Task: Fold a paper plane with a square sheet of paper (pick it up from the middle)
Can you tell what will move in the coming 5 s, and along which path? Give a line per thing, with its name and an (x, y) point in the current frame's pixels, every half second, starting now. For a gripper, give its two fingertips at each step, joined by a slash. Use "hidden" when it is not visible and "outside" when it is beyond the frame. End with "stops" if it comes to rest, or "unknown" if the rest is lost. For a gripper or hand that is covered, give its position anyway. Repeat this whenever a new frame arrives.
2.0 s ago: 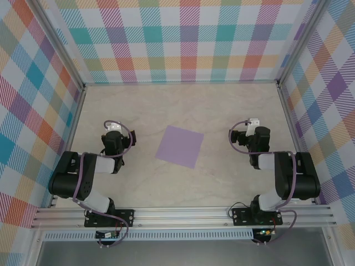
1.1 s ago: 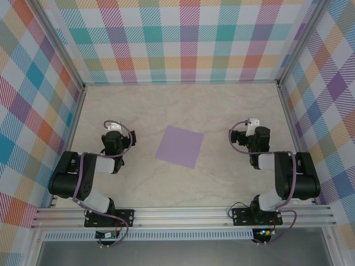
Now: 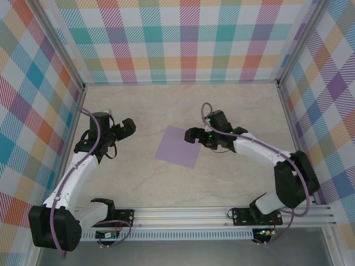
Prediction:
purple square paper sheet: (180, 146) (180, 146) (181, 147) (193, 161) (196, 164) stops
robot's left gripper: (113, 132)/(130, 124) (114, 134)/(132, 126) (114, 135)/(132, 127) (116, 137)/(133, 128) (131, 152)/(144, 140) (136, 152)/(151, 141) (137, 153)/(152, 143) stops
robot's right gripper: (186, 138)/(201, 142) (157, 148)/(167, 149) (159, 154)/(170, 153) (181, 178)/(193, 177) (185, 166)/(203, 161) (185, 168)/(202, 162) (187, 168)/(203, 162) (189, 169)/(203, 163) (192, 167)/(203, 163) (189, 165)/(205, 159) (189, 167)/(205, 160)

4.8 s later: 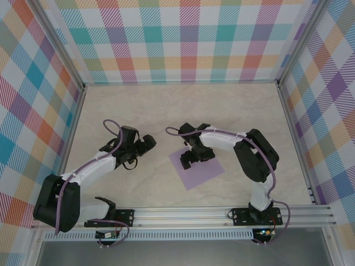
purple square paper sheet: (196, 164) (196, 164) (189, 159) (182, 154) (182, 156) (188, 157) (191, 157) stops
robot's left gripper: (138, 154)/(153, 143) (139, 154)/(153, 144) (139, 155)/(154, 144) (154, 151)/(165, 140) (163, 156)/(171, 145) (171, 161)/(178, 153) (178, 154)/(183, 150) (184, 151)/(186, 149) (186, 153)/(186, 153) stops
robot's right gripper: (188, 167)/(205, 160) (191, 167)/(205, 161) (193, 164)/(202, 161) (178, 152)/(181, 153) (182, 152)/(190, 156) (189, 155)/(199, 158) (193, 155)/(202, 158) (192, 155)/(202, 159) (191, 155)/(202, 159) (191, 153)/(201, 156) (194, 155)/(200, 157)

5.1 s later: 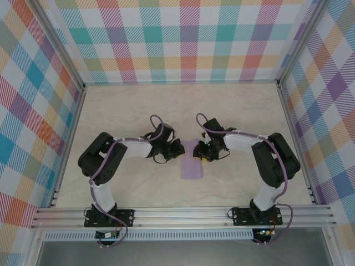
robot's left gripper: (185, 153)/(185, 153) (183, 148)/(183, 148) (179, 148)/(179, 148) (169, 149)/(169, 149) (170, 150)/(170, 150) (177, 151)/(177, 151) (182, 155)/(182, 155) (184, 157)/(184, 157) stops
robot's right gripper: (195, 157)/(200, 158) (194, 157)/(200, 159) (193, 157)/(200, 160) (193, 158)/(200, 160) (193, 159)/(201, 161) (193, 159)/(201, 161) (193, 159)/(201, 161) (193, 159)/(201, 161) (192, 158)/(200, 160) (191, 147)/(200, 149) (188, 154)/(188, 154)

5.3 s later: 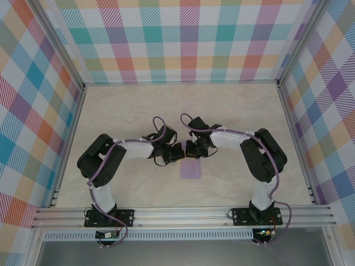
robot's right gripper: (188, 157)/(188, 157) (192, 157)/(192, 157) (203, 151)/(203, 151) (187, 153)/(187, 153) (202, 147)/(202, 147) (191, 148)/(191, 148) (201, 139)/(201, 139) (194, 148)/(194, 148) (195, 161)/(195, 161) (197, 165)/(197, 165) (198, 164)/(198, 164)

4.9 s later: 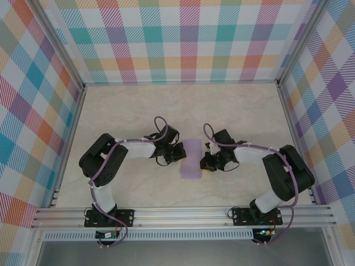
purple square paper sheet: (191, 158) (192, 159) (192, 159) (190, 158) (185, 156) (181, 155) (181, 155) (181, 155) (184, 155) (186, 155) (187, 155)
robot's left gripper: (184, 160)/(184, 160) (184, 160)/(184, 160) (184, 160)/(184, 160) (186, 157)/(186, 157) (178, 149)/(184, 148) (152, 152)/(161, 147) (147, 155)/(161, 146) (158, 155)/(172, 147) (173, 158)/(181, 154) (187, 164)/(187, 164) (186, 164)/(186, 164)
robot's right gripper: (200, 168)/(200, 168) (192, 165)/(192, 165) (198, 176)/(198, 176) (203, 168)/(203, 168) (197, 171)/(197, 171) (176, 167)/(176, 167) (176, 148)/(180, 150) (184, 145)/(188, 146) (194, 149)/(198, 151) (193, 156)/(193, 156) (190, 157)/(190, 157)

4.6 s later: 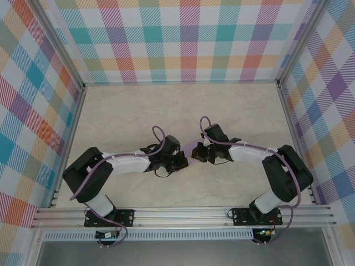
robot's left gripper: (187, 165)/(187, 165) (187, 164)/(187, 164) (188, 163)/(188, 163) (188, 164)/(188, 164) (188, 163)/(188, 163) (188, 164)/(188, 164) (188, 165)/(188, 165) (187, 165)/(187, 165) (186, 165)/(186, 165) (184, 164)/(184, 164) (187, 158)/(187, 158)
robot's right gripper: (192, 157)/(192, 157) (190, 158)/(190, 158) (190, 159)/(190, 159) (191, 161)/(191, 161) (191, 162)/(191, 162) (191, 160)/(191, 160) (191, 160)/(191, 160) (200, 155)/(200, 155) (212, 146)/(212, 146) (196, 157)/(196, 157) (196, 158)/(196, 158)

